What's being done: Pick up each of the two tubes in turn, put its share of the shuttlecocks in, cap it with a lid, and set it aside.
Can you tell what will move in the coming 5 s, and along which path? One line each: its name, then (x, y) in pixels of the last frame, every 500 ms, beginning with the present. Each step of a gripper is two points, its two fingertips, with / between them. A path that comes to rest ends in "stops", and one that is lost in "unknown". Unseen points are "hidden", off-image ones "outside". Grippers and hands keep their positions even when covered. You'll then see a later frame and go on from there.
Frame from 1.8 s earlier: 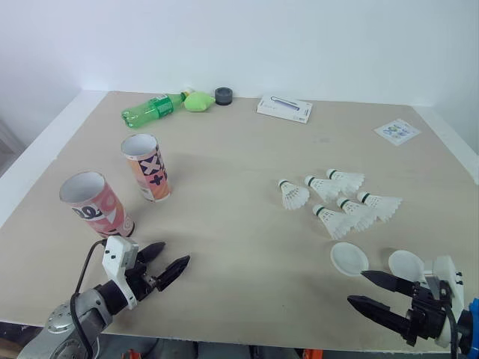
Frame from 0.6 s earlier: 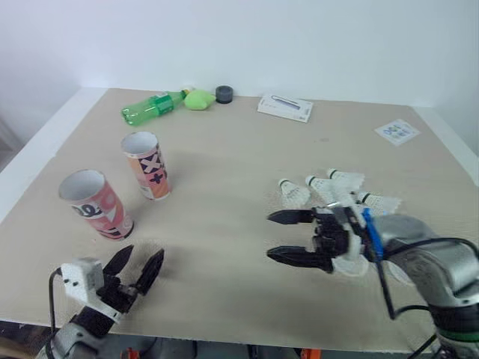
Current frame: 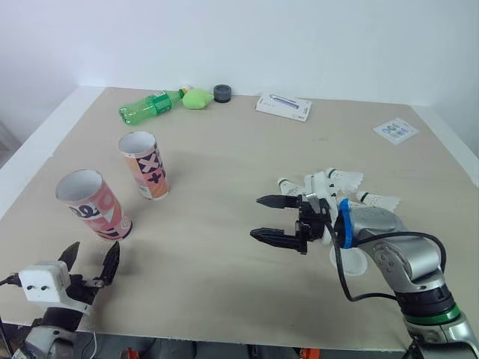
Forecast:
pink tube with dark lettering: (97, 206) (92, 201) (92, 203) (147, 214) (191, 216) (224, 216) (231, 219) (235, 216) (236, 212) stops
left gripper: (79, 242)/(117, 242) (75, 212)/(120, 210) (76, 207)/(121, 205) (137, 211)/(169, 227) (184, 208)/(204, 237) (219, 205)/(229, 242) (225, 208)/(234, 246) (230, 204)/(238, 241) (231, 200)/(239, 236) stops
right gripper: (256, 200)/(250, 233) (256, 199)/(248, 231) (258, 195)/(250, 228) (266, 196)/(258, 228) (294, 194)/(280, 223) (316, 197)/(295, 220) (333, 227)/(313, 250) (353, 239)/(330, 260) (351, 234)/(326, 250) (347, 227)/(321, 240) (339, 223)/(324, 226)

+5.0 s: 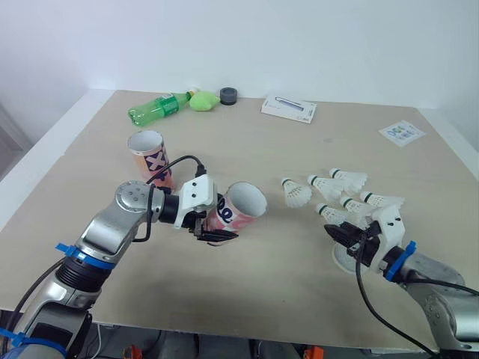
white shuttlecock: (335, 216) (323, 213) (300, 204) (277, 196) hidden hidden hidden hidden hidden hidden hidden
white shuttlecock: (293, 194) (293, 194) (293, 194) (293, 194) (293, 194) (293, 194) (293, 194) (286, 188) (289, 174) (306, 159) (275, 185)
right gripper: (339, 223)/(324, 226) (329, 222)/(321, 224) (308, 214)/(302, 217) (287, 205)/(282, 211) (281, 201)/(274, 209) (286, 198)/(274, 210) (291, 196)/(273, 211) (287, 194)/(275, 203) (293, 187)/(290, 190) (319, 175)/(316, 179) (294, 187)/(293, 200)

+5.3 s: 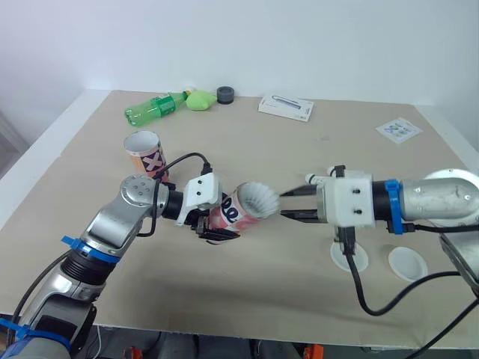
pink tube with dark lettering: (239, 212) (244, 211) (250, 212) stops
white shuttlecock: hidden (362, 213) (364, 214) (366, 212) (366, 206) (329, 194) (288, 194) (265, 202) (264, 202) (263, 202) hidden
left gripper: (234, 199)/(240, 236) (239, 199)/(244, 236) (244, 200)/(248, 236) stops
right gripper: (280, 195)/(280, 212) (335, 211)/(326, 234) (373, 225)/(358, 238) (365, 218)/(355, 224) (362, 215)/(358, 217) (329, 207)/(326, 210) (290, 195)/(291, 212) (275, 182)/(279, 214) (282, 182)/(283, 200) (262, 203)/(263, 207) (246, 211)/(246, 215)

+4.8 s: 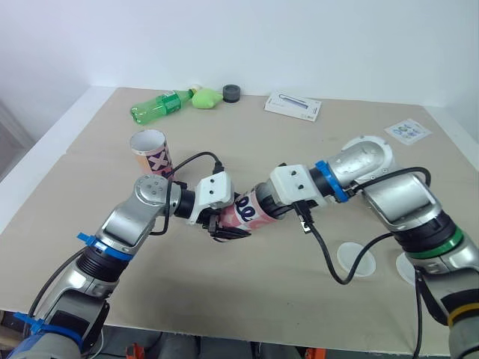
pink tube with dark lettering: (251, 210) (250, 211) (253, 210) (257, 207) (263, 213) (266, 219) stops
white round lid: (356, 259) (356, 259) (356, 259) (356, 259) (356, 259) (356, 259) (356, 259) (356, 259) (356, 259) (343, 247) (303, 213)
left gripper: (245, 197)/(251, 234) (245, 198)/(250, 235) (247, 198)/(252, 234) (251, 196)/(258, 232) (261, 203)/(269, 237) (268, 210)/(275, 241) stops
right gripper: (249, 210)/(249, 215) (242, 212)/(242, 217) (258, 203)/(260, 207) (298, 188)/(298, 194) (331, 201)/(330, 206) (353, 216)/(351, 223) (361, 222)/(357, 237) (360, 231)/(358, 251) (353, 239)/(352, 250) (337, 230)/(337, 235) (290, 195)/(291, 200)

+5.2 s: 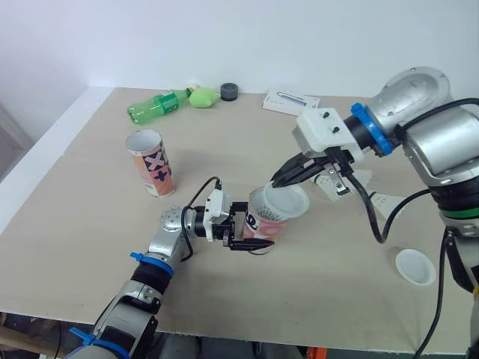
white round lid: (287, 199) (272, 202) (267, 200) stops
right gripper: (271, 181)/(272, 186) (255, 188)/(257, 194) (249, 188)/(251, 194) (250, 187)/(251, 192) (251, 190)/(254, 195) (250, 184)/(253, 189) (251, 183)/(254, 188) (250, 187)/(253, 192) (245, 187)/(247, 193) (245, 187)/(247, 193) (246, 175)/(252, 193)

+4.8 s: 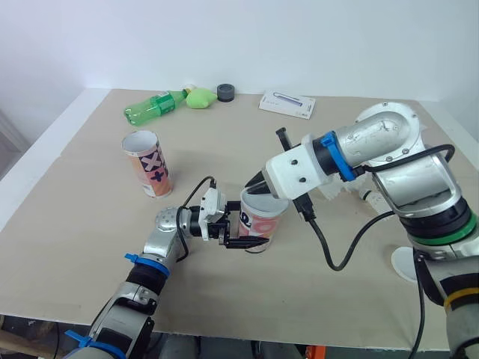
left gripper: (263, 206)/(269, 240) (263, 206)/(269, 240) (264, 206)/(270, 240) (265, 206)/(271, 240) (265, 206)/(271, 240) (265, 206)/(271, 240) (265, 206)/(271, 239) (265, 206)/(271, 239) (266, 206)/(271, 239) (264, 204)/(270, 239) (245, 212)/(248, 250)
right gripper: (245, 186)/(247, 193) (249, 157)/(259, 192) (269, 174)/(271, 179) (269, 190)/(271, 194) (267, 198)/(270, 202) (265, 201)/(268, 206) (263, 204)/(266, 209) (263, 197)/(266, 201) (264, 186)/(266, 191) (296, 169)/(298, 174) (305, 201)/(305, 235)

